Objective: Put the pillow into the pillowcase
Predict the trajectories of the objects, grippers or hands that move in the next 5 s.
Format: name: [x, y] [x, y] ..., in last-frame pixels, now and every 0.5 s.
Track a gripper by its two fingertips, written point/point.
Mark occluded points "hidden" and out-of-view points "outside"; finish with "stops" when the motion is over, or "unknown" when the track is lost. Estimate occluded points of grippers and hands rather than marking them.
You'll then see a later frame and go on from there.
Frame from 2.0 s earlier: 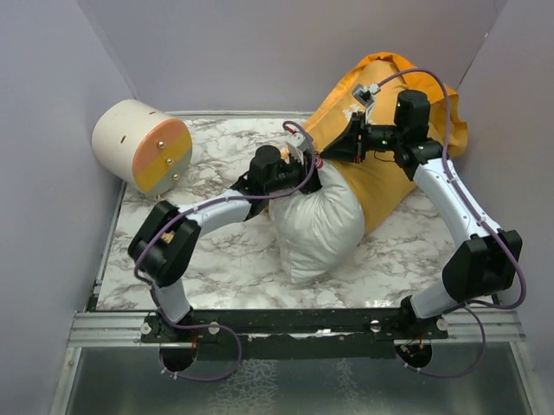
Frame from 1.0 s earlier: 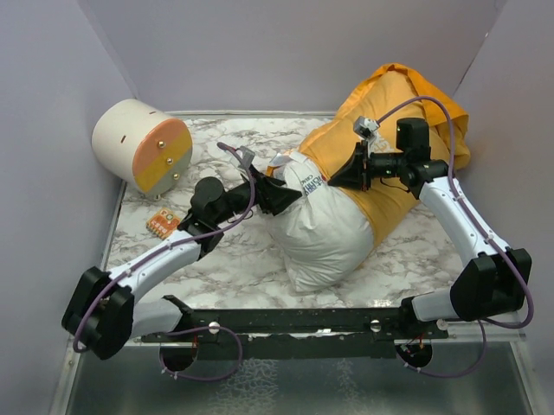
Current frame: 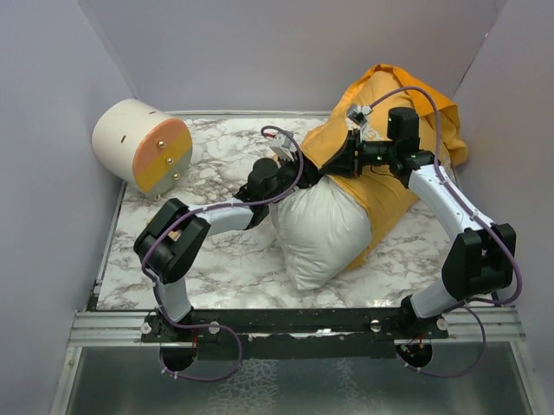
white pillow: [353, 184] [349, 185] [347, 182] [341, 174] [336, 166] [334, 158] [342, 154] [336, 157] [338, 160] [338, 159] [346, 145]
orange Mickey Mouse pillowcase: [388, 151] [385, 153] [380, 151] [376, 147] [373, 144] [371, 140] [381, 140] [377, 141] [377, 141] [377, 141] [385, 141]
robot's left gripper: [321, 165]/[327, 165] [283, 168]/[297, 172] [279, 201]/[292, 213] [304, 236]/[323, 251] [303, 212]/[331, 225] [319, 196]/[321, 196] [333, 186]/[335, 186] [319, 192]/[323, 193] [286, 197]/[305, 210] [309, 211]/[328, 216] [325, 173]/[326, 173]
robot's right gripper: [319, 171]/[319, 171] [323, 184]/[323, 176] [341, 194]/[341, 167] [357, 220]/[369, 200] [358, 195]/[363, 189] [346, 185]/[346, 184] [331, 208]/[331, 206] [356, 211]/[369, 190] [348, 213]/[361, 207] [347, 226]/[360, 227] [325, 207]/[325, 206]

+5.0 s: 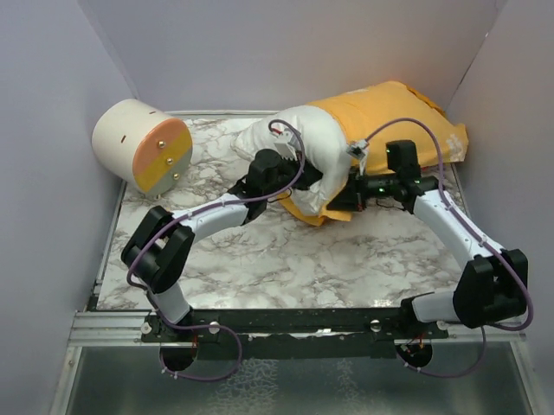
white pillow: [346, 145] [381, 186] [362, 184] [355, 179] [348, 173] [342, 166] [362, 187] [362, 194] [364, 194] [370, 194] [364, 173]
orange Mickey Mouse pillowcase: [385, 141] [414, 207] [390, 192] [382, 181] [374, 169] [365, 160] [405, 188] [403, 194] [408, 192] [410, 192] [398, 159]
robot's left gripper: [326, 174]/[326, 174] [322, 178]/[323, 178] [291, 186]/[292, 186] [294, 185]/[294, 185] [308, 183]/[308, 183] [291, 168]/[291, 168] [313, 208]/[313, 208] [294, 218]/[311, 229] [278, 182]/[301, 189] [305, 186]/[315, 185] [316, 174]/[317, 174]
robot's right gripper: [327, 207]/[327, 206] [302, 221]/[302, 220] [279, 197]/[278, 197] [281, 213]/[281, 212] [302, 178]/[301, 178] [290, 164]/[289, 163] [351, 215]/[345, 196] [358, 144]/[367, 122] [337, 163]/[353, 149] [341, 160]/[342, 159] [293, 145]/[294, 145]

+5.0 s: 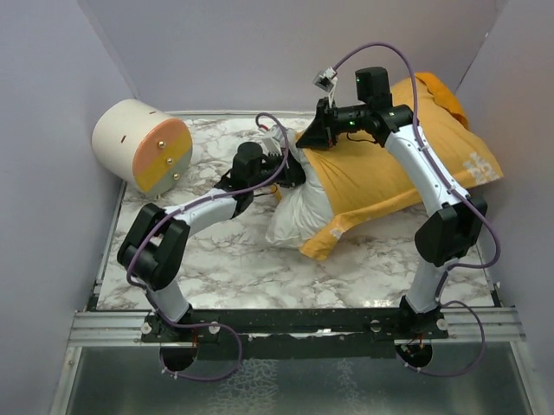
white pillow: [364, 173] [353, 180] [343, 187] [345, 190] [355, 189] [355, 189] [354, 190] [348, 188] [345, 186] stops
orange Mickey Mouse pillowcase: [398, 158] [379, 155] [360, 152] [360, 151] [373, 151] [374, 153] [373, 155] [370, 154] stops
robot's left gripper: [316, 174]/[316, 174] [305, 206]/[308, 208] [266, 193]/[282, 206] [292, 192]/[307, 201] [322, 184]/[323, 184] [319, 178]/[320, 178] [286, 174]/[301, 174] [324, 217]/[340, 235] [338, 227]/[363, 249] [250, 170]/[275, 179] [238, 196]/[253, 192]
robot's right gripper: [293, 145]/[293, 145] [313, 190]/[314, 189] [340, 191]/[341, 190] [336, 187]/[337, 186] [329, 183]/[329, 182] [327, 193]/[327, 192] [329, 190]/[329, 185] [345, 193]/[349, 173] [374, 193]/[383, 178] [377, 199]/[387, 179] [378, 211]/[389, 189]

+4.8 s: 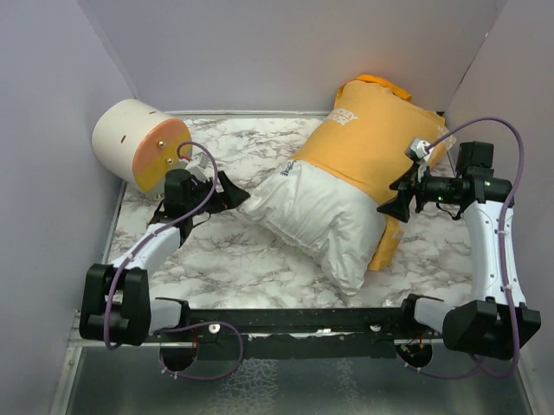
white pillow: [342, 188] [342, 188] [366, 194] [376, 197] [379, 195] [379, 195] [372, 192] [329, 186] stops
orange Mickey Mouse pillowcase: [368, 153] [368, 153] [377, 161] [379, 164] [379, 164] [379, 164] [371, 163] [349, 151] stops
robot's left gripper: [231, 197]/[249, 193] [247, 194]/[262, 191] [296, 207]/[308, 211] [278, 193]/[297, 205] [293, 199]/[307, 209] [313, 202]/[322, 209] [304, 195]/[304, 195] [267, 186]/[267, 186] [265, 181]/[265, 181] stops
robot's right gripper: [378, 207]/[390, 186] [368, 214]/[374, 181] [313, 227]/[311, 191] [340, 206]/[341, 203] [347, 203]/[347, 200] [346, 204]/[347, 201] [338, 188]/[338, 185] [358, 184]/[364, 158] [393, 207]/[406, 196] [394, 233]/[405, 210] [386, 245]/[391, 211]

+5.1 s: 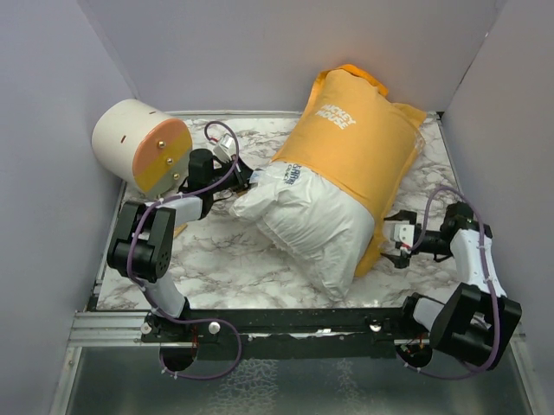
white pillow: [327, 183] [327, 183] [327, 180] [338, 99] [345, 90] [315, 70] [290, 101] [308, 124] [308, 147] [307, 152] [303, 155]
orange Mickey Mouse pillowcase: [351, 151] [351, 151] [352, 144] [331, 139] [320, 164] [303, 123] [266, 160] [263, 162] [256, 172] [255, 173] [250, 170]
robot's left gripper: [267, 178]/[267, 178] [267, 178]/[267, 178] [267, 175]/[267, 175] [254, 67]/[254, 67] [287, 24]/[287, 24] [244, 14]/[244, 14] [287, 38]/[287, 38] [297, 39]/[297, 39] [308, 75]/[308, 75] [305, 73]/[305, 73] [320, 75]/[320, 75]
robot's right gripper: [381, 252]/[384, 219] [375, 247]/[377, 231] [373, 233]/[373, 231] [421, 106]/[423, 104] [413, 73]/[414, 70] [341, 89]/[341, 87] [333, 76]/[334, 75] [355, 84]/[356, 82] [355, 143]/[362, 102] [378, 114]/[401, 90] [345, 131]/[352, 116]

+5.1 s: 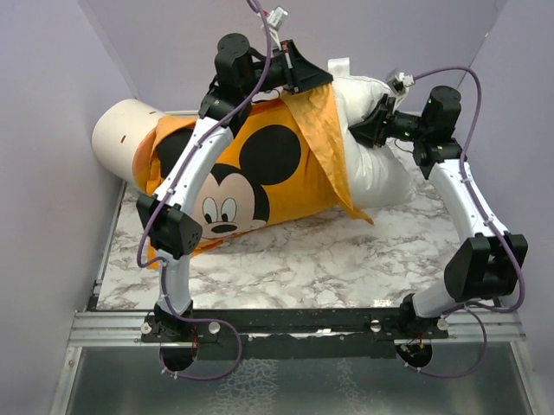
white pillow: [301, 156] [396, 125] [355, 173] [310, 173] [305, 173] [302, 175] [297, 177] [293, 180] [295, 179] [298, 177] [303, 177]
orange Mickey Mouse pillowcase: [248, 169] [353, 147] [338, 138] [300, 124] [297, 121] [297, 122] [296, 124] [294, 125] [296, 123] [298, 121] [305, 120]
robot's left gripper: [332, 74]/[332, 74] [402, 65]/[402, 65] [369, 142]/[369, 142] [279, 190]/[279, 190] [267, 178]/[267, 178] [270, 163]/[270, 163] [268, 163]/[268, 163] [263, 159]/[266, 161] [232, 175]/[256, 196] [235, 183]/[260, 203] [256, 177]/[256, 177]
robot's right gripper: [341, 132]/[343, 128] [414, 86]/[416, 83] [344, 179]/[345, 176] [319, 241]/[305, 209] [299, 158]/[300, 119] [286, 164]/[282, 122] [269, 172]/[260, 132] [262, 162]/[261, 157] [270, 158]/[270, 155] [271, 156]/[271, 154] [272, 159]/[272, 150]

